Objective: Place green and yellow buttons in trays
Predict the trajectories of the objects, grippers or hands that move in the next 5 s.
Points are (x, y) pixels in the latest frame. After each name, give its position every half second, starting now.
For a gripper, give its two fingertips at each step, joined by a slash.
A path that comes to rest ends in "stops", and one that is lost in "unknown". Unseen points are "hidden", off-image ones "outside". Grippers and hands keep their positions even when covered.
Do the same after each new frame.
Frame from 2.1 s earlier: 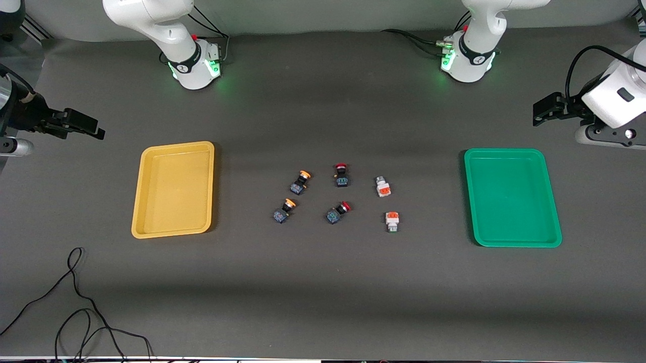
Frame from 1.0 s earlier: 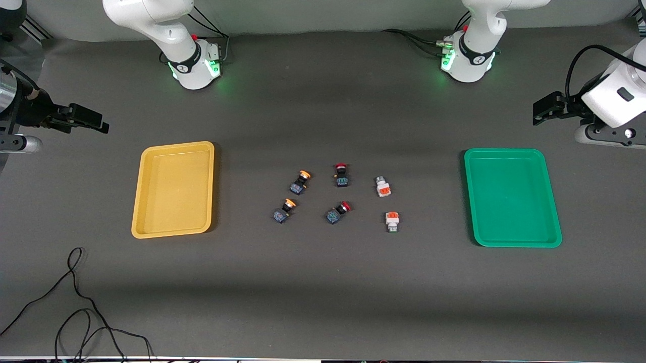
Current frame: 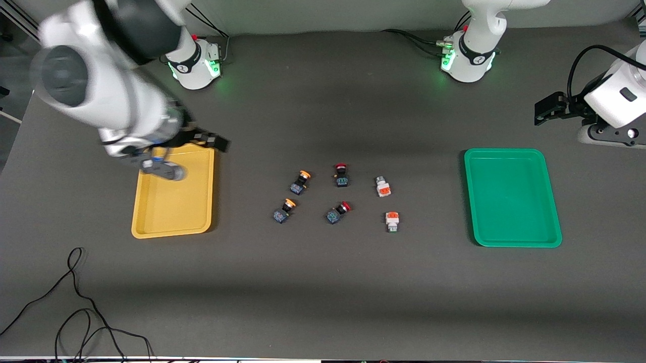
yellow-capped black button: (285, 211) (285, 211) (285, 211) (285, 211) (285, 211) (254, 202) (206, 189) (144, 169) (154, 187) (159, 192) (159, 192)
white and orange button: (383, 187) (383, 187) (383, 187) (383, 187) hidden hidden hidden (413, 176) (500, 182) (493, 191) (493, 189)
robot's left gripper: (538, 122)/(581, 125) (505, 132)/(546, 134) (403, 137)/(439, 137) (383, 154)/(415, 154) (372, 178)/(399, 176) (371, 186)/(393, 181) (376, 189)/(387, 186) (414, 179)/(426, 176) (497, 178)/(510, 178) (489, 189)/(501, 189) (501, 187)/(531, 188)
robot's right gripper: (189, 137)/(222, 148) (238, 142)/(267, 157) (257, 177)/(280, 192) (266, 201)/(286, 217) (270, 207)/(289, 222) (276, 214)/(285, 221) (214, 200)/(223, 208) (136, 178)/(146, 183) (149, 191)/(159, 194) (150, 195)/(165, 199) (175, 197)/(199, 207)

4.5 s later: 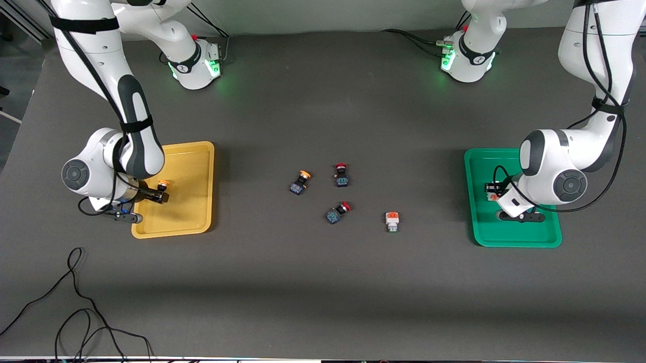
yellow-capped black button: (300, 183) (300, 183) (300, 183) (300, 183) (300, 183) (250, 189) (195, 194) (182, 192) (188, 194) stops
white and orange button: (392, 222) (392, 222) (392, 222) hidden hidden hidden (417, 211) (511, 204) (537, 203) (535, 199) (533, 196)
robot's left gripper: (489, 189)/(501, 189) (501, 187)/(531, 188) (471, 201)/(503, 200) (388, 215)/(417, 214) (381, 217)/(407, 217) (386, 217)/(397, 217) (412, 207)/(425, 206) (520, 195)/(533, 194) (528, 198)/(540, 198) (530, 192)/(547, 192) (551, 179)/(586, 179)
robot's right gripper: (150, 195)/(165, 199) (175, 197)/(199, 207) (250, 180)/(274, 192) (280, 176)/(302, 188) (288, 182)/(301, 190) (266, 196)/(275, 203) (179, 197)/(189, 202) (175, 196)/(186, 199) (178, 196)/(190, 199) (130, 187)/(156, 194) (86, 166)/(113, 174)

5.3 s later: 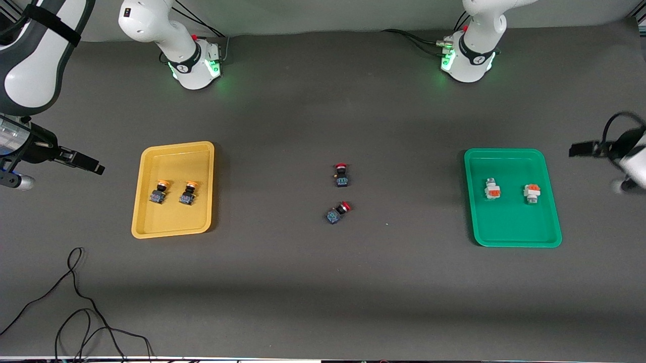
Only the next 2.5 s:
robot's left gripper: (572, 152)/(611, 154) (552, 124)/(595, 130) (541, 121)/(584, 126) stops
robot's right gripper: (73, 163)/(101, 171) (61, 163)/(89, 172) (55, 159)/(84, 168) (39, 163)/(69, 168) (43, 153)/(75, 156) (61, 136)/(94, 136)

